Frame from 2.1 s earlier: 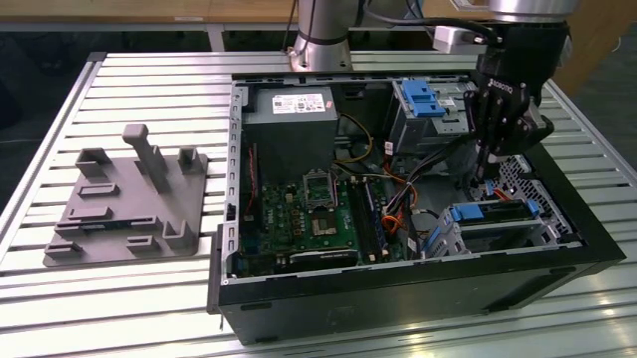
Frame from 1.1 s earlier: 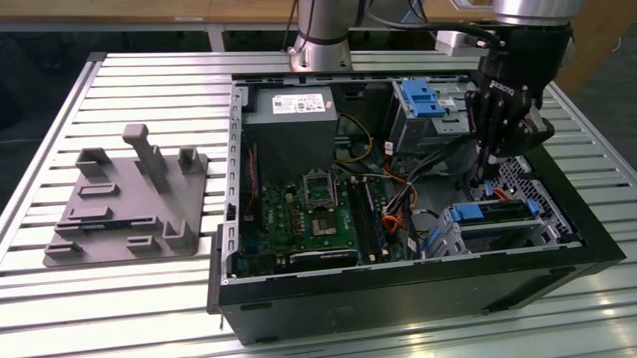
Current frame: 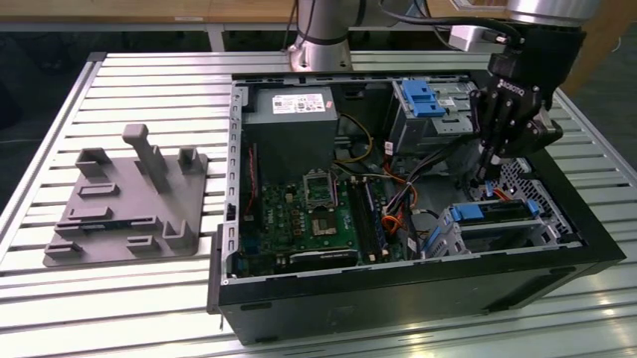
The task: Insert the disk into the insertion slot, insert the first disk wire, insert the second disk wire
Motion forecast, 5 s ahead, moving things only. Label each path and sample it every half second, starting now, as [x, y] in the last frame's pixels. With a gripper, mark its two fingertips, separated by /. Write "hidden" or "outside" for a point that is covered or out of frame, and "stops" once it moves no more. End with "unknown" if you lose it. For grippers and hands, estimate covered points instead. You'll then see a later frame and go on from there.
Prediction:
blue SATA cable connector: [489, 187] [489, 187] [489, 187] [488, 187] [487, 187] [488, 189] [493, 192] [499, 195] stops
gripper: [483, 177]/[485, 179] [485, 177]/[487, 178] [484, 176]/[486, 178] [482, 174]/[483, 176] [483, 176]/[484, 178] [486, 178]/[488, 180] [491, 180]/[493, 182] [495, 183]/[497, 185] stops

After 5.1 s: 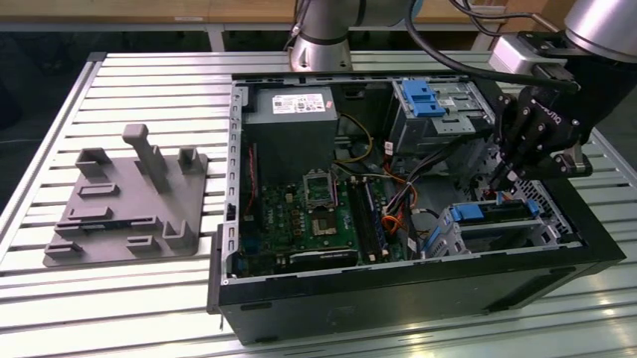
blue SATA cable connector: [499, 197] [500, 199] [500, 201] [501, 203] [502, 204] [502, 205] [503, 206] stops
gripper: [496, 185]/[498, 188] [497, 186]/[498, 189] [499, 190]/[500, 192] [499, 191]/[501, 193] [500, 193]/[502, 196] [501, 194]/[502, 197] stops

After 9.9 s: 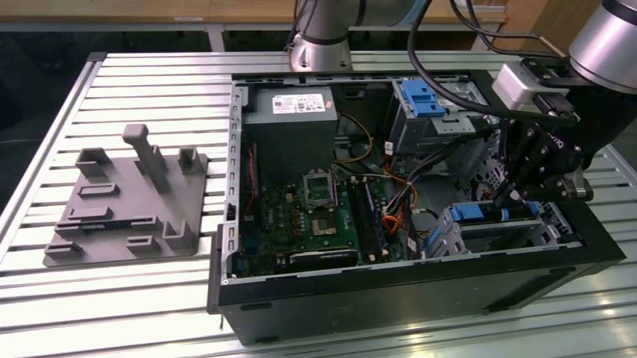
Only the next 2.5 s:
gripper: [500, 203]/[501, 206] [500, 204]/[501, 206] [500, 203]/[502, 208] [499, 199]/[506, 210] [505, 192]/[513, 203] [514, 181]/[522, 192]

